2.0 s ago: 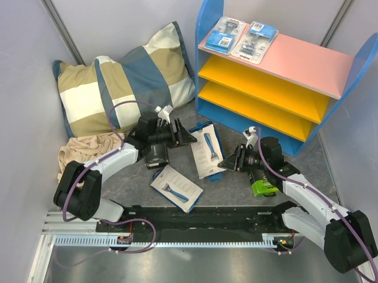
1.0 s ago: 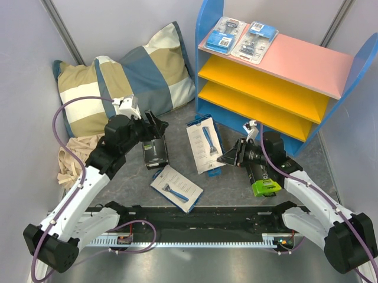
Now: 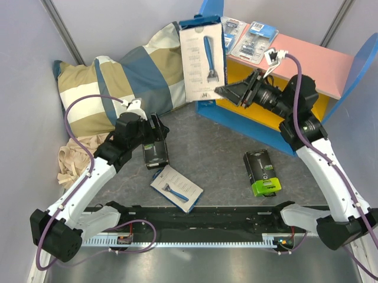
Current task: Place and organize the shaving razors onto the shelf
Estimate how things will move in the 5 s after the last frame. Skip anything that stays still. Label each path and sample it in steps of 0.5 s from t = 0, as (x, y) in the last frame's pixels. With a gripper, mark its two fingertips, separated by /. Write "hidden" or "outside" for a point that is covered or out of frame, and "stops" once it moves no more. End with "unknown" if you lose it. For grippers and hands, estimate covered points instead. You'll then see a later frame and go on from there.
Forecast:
white and blue razor box: (204, 61) (242, 18) (270, 17) (283, 24) (295, 33) (293, 42) (289, 49) (286, 54) (286, 54) (285, 54) (283, 53)
robot's left gripper: (153, 131)/(167, 129) (154, 132)/(169, 130) (156, 133)/(170, 131) (156, 133)/(170, 131) (157, 134)/(171, 132) (162, 118)/(176, 116) (170, 100)/(184, 99) (211, 93)/(224, 96) (239, 93)/(249, 97) (229, 107)/(241, 112) (215, 117)/(229, 123)
robot's right gripper: (218, 89)/(221, 87) (247, 51)/(252, 52) (277, 45)/(282, 48) (280, 53)/(284, 56) (293, 58)/(297, 61) (292, 59)/(297, 65) (291, 61)/(300, 69) (294, 61)/(305, 71) (295, 59)/(307, 70) (295, 52)/(306, 63) (292, 48)/(303, 59)

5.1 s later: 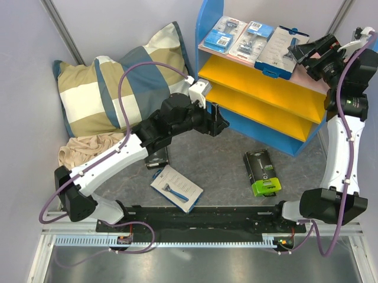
white and blue razor box: (177, 189) (177, 189) (177, 189) (177, 189) (177, 189) (177, 189) (177, 189) (179, 188) (182, 189) (185, 189) (185, 190)
robot's left gripper: (214, 117)/(228, 123) (196, 124)/(213, 130) (170, 138)/(187, 139) (157, 158)/(173, 155) (154, 177)/(168, 172) (157, 190)/(171, 184) (159, 202)/(172, 195) (166, 198)/(179, 191) (169, 197)/(178, 191) (175, 192)/(175, 192) (175, 191)/(175, 191)
robot's right gripper: (292, 48)/(303, 59) (302, 48)/(317, 57) (271, 68)/(288, 69) (208, 111)/(224, 106) (190, 161)/(205, 154) (188, 174)/(201, 169) (185, 181)/(198, 176) (187, 184)/(196, 181) (191, 189)/(197, 188) (193, 193)/(201, 190) (193, 189)/(204, 185)

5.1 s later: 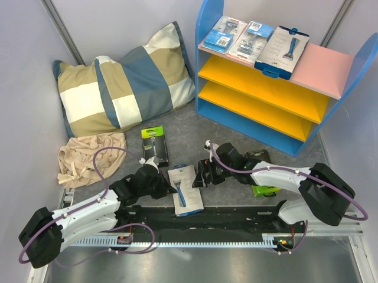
white and blue razor box: (185, 190) (186, 188) (188, 184) (190, 182) (191, 181) (193, 170) (206, 145) (226, 120) (236, 111) (243, 105) (255, 96)
robot's left gripper: (175, 191)/(175, 191) (174, 186)/(174, 186) (175, 182)/(175, 182) (178, 179)/(178, 179) (180, 179)/(180, 179) (176, 170)/(183, 169) (174, 154)/(186, 155) (188, 139)/(199, 142) (212, 131)/(218, 136) (222, 131)/(222, 131) (234, 120)/(234, 120)
robot's right gripper: (193, 186)/(205, 182) (196, 183)/(208, 179) (198, 182)/(209, 178) (196, 181)/(206, 178) (197, 180)/(201, 179) (196, 172)/(198, 171) (207, 148)/(209, 147) (232, 123)/(236, 121) (238, 117)/(242, 116) (241, 113)/(247, 111) (251, 115)/(265, 114)

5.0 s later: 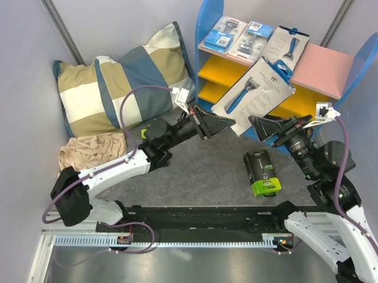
white and blue razor box: (253, 96) (291, 81) (320, 73) (333, 70) (327, 70) (324, 62) (324, 71) (318, 72) (316, 68) (318, 63) (319, 67)
robot's left gripper: (234, 120)/(234, 120) (268, 106)/(268, 106) (297, 99)/(297, 99) (307, 97)/(307, 97) (305, 95)/(305, 95) (303, 88)/(303, 88) (299, 97)/(299, 96) (293, 100)/(294, 100) (295, 93)/(295, 93) (298, 88)/(298, 87) (301, 90)/(302, 90)
robot's right gripper: (251, 115)/(265, 115) (276, 121)/(290, 122) (305, 123)/(317, 127) (319, 115)/(327, 117) (266, 79)/(285, 78) (269, 65)/(293, 63) (215, 97)/(235, 80) (236, 65)/(251, 58) (290, 45)/(293, 45) (316, 48)/(316, 48) (317, 60)/(317, 60)

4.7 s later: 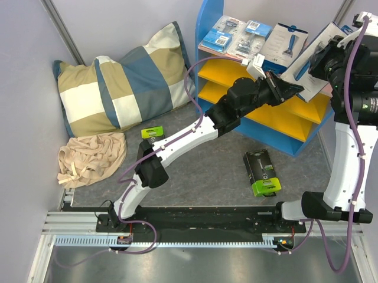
white and blue razor box: (319, 62) (319, 71) (318, 77) (317, 78) (317, 78) (317, 78) (317, 78) (319, 76) (321, 74) stops
robot's left gripper: (300, 87)/(301, 87) (301, 93)/(305, 92) (301, 94)/(312, 92) (295, 100)/(309, 100) (298, 102)/(298, 102) (306, 93)/(306, 93) (307, 103)/(307, 103) (311, 102)/(311, 102) (314, 102)/(314, 102) (316, 103)/(316, 103) (298, 122)/(298, 122)
robot's right gripper: (314, 57)/(314, 57) (322, 62)/(322, 62) (321, 64)/(321, 64) (320, 65)/(320, 65) (318, 66)/(318, 66) (316, 66)/(316, 66) (314, 65)/(314, 65) (312, 64)/(312, 64) (316, 62)/(316, 62) (313, 65)/(313, 65) (305, 78)/(305, 78)

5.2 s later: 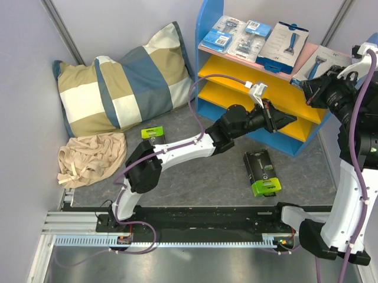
black and green razor box: (262, 173) (262, 173) (262, 173) (262, 173) (262, 173) (262, 173) (262, 173) (262, 173) (264, 174) (260, 174) (239, 174)
robot's left gripper: (296, 118)/(296, 118) (282, 110)/(282, 110) (272, 108)/(272, 108) (261, 107)/(261, 107) (233, 114)/(242, 116) (226, 133)/(236, 135) (237, 163)/(245, 163) (242, 168)/(251, 168) (249, 168)/(253, 168) (250, 166)/(250, 166) (228, 167)/(228, 167)
robot's right gripper: (303, 82)/(303, 82) (296, 93)/(296, 93) (299, 93)/(299, 93) (300, 91)/(300, 91) (279, 105)/(279, 105) (259, 132)/(259, 132) (259, 138)/(259, 138) (258, 141)/(258, 141) (258, 141)/(258, 141) (258, 141)/(258, 141) (254, 143)/(254, 143)

